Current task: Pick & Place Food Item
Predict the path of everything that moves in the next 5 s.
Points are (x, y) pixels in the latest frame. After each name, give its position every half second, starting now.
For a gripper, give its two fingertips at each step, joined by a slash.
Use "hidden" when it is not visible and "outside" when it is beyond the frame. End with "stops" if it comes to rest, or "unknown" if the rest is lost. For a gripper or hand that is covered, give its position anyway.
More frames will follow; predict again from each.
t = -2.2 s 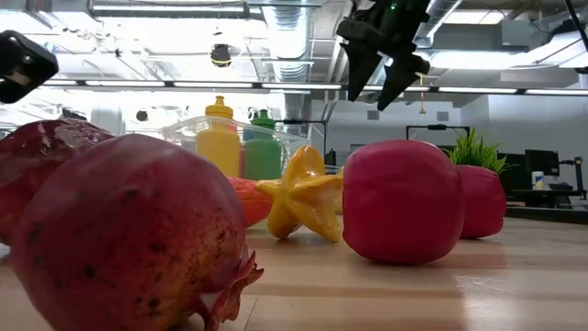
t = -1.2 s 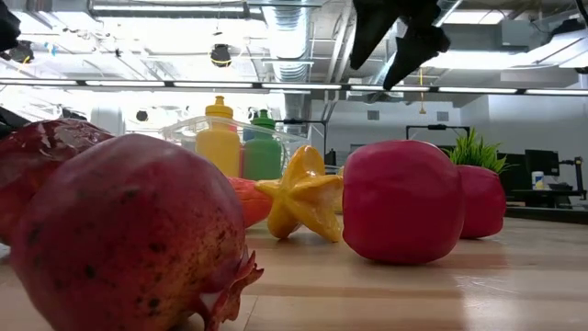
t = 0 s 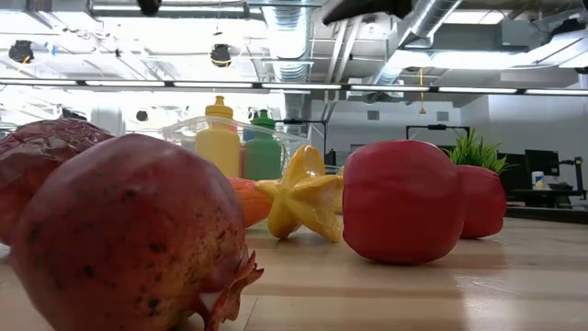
small round red fruit: hidden hidden hidden hidden hidden hidden hidden hidden hidden (379, 89) (393, 127)
robot's right gripper: outside/(326, 24) outside outside outside outside outside outside outside outside (349, 67)/(373, 79) (376, 139)/(403, 138)

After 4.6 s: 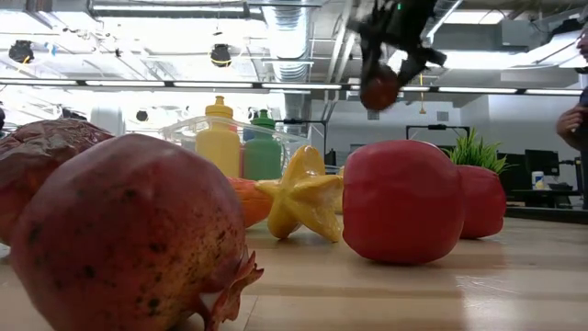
small round red fruit: (379, 89) (397, 136) hidden hidden hidden hidden hidden hidden hidden hidden hidden
wrinkled dark red fruit: (55, 187) (55, 187) (55, 187) (55, 187) (47, 186) (38, 186) (33, 186) hidden hidden hidden hidden
robot's left gripper: outside outside outside (143, 3)/outside (140, 36)/outside (126, 171)/outside (103, 229)/outside (151, 73)/(57, 22) outside outside outside
robot's right gripper: (361, 86)/(386, 94) (376, 142)/(404, 141) (380, 148)/(414, 145) (385, 61)/(417, 80) (390, 24)/(417, 56) (394, 21)/(420, 55) (393, 20)/(419, 55) (385, 11)/(412, 50) outside/(363, 5) outside outside

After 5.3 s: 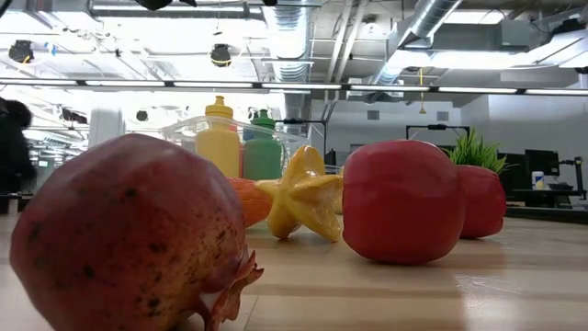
wrinkled dark red fruit: hidden hidden hidden hidden hidden hidden (329, 0) (354, 85) (372, 157) hidden hidden
robot's left gripper: outside outside outside outside outside outside outside outside outside outside (240, 6)/outside
robot's right gripper: outside outside outside outside outside outside outside/(327, 7) (361, 117)/(376, 124) (364, 155)/(379, 158) (364, 169)/(381, 171) (358, 144)/(379, 149)

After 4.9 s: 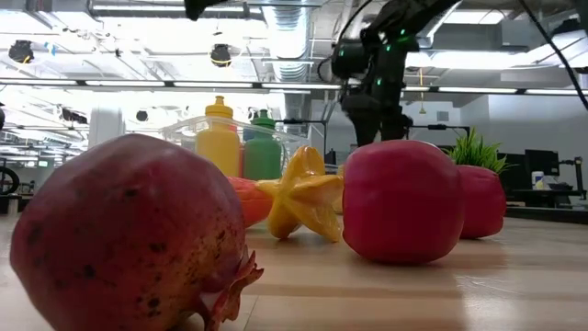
oblong orange-red vegetable: (230, 202) (230, 202) (230, 202) (230, 202) (230, 202) (230, 202) (229, 162) (226, 62) hidden hidden hidden
robot's left gripper: outside (229, 23)/outside (225, 28)/outside (204, 74)/(201, 29) (214, 86)/(200, 44) (213, 176)/(212, 155) (193, 224)/(193, 218) (214, 105)/(221, 77) outside outside outside
robot's right gripper: (362, 159)/(382, 162) (368, 123)/(380, 129) (367, 165)/(369, 165) (357, 116)/(358, 117) (366, 57)/(375, 67) (370, 62)/(380, 74) (370, 63)/(380, 74) (355, 42)/(362, 59) outside outside outside

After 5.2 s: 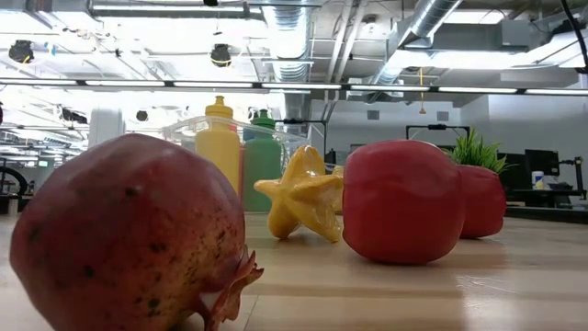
robot's left gripper: outside outside outside outside outside outside outside outside (256, 54)/(249, 11) (319, 87)/(331, 46) (307, 138)/(340, 108)
robot's right gripper: outside outside outside outside (340, 74)/(351, 79) (354, 162)/(364, 160) (352, 161)/(363, 159) (368, 85)/(380, 90) (422, 26)/(437, 45) (443, 34)/(454, 55) (446, 25)/(456, 47)

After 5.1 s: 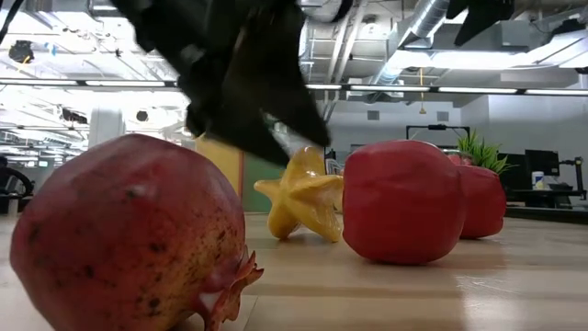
yellow star fruit: (302, 194) (303, 179) (318, 121) hidden hidden hidden hidden (384, 54) (392, 123) (398, 155) (397, 154)
robot's left gripper: (297, 155)/(332, 132) (284, 178)/(297, 174) (300, 65)/(300, 64) outside outside outside outside outside outside outside outside
robot's right gripper: (447, 22)/(456, 45) (446, 11)/(455, 37) outside/(428, 17) outside outside outside outside (363, 22)/(363, 22) (407, 128)/(407, 128) (425, 154)/(426, 154) (402, 157)/(403, 156)

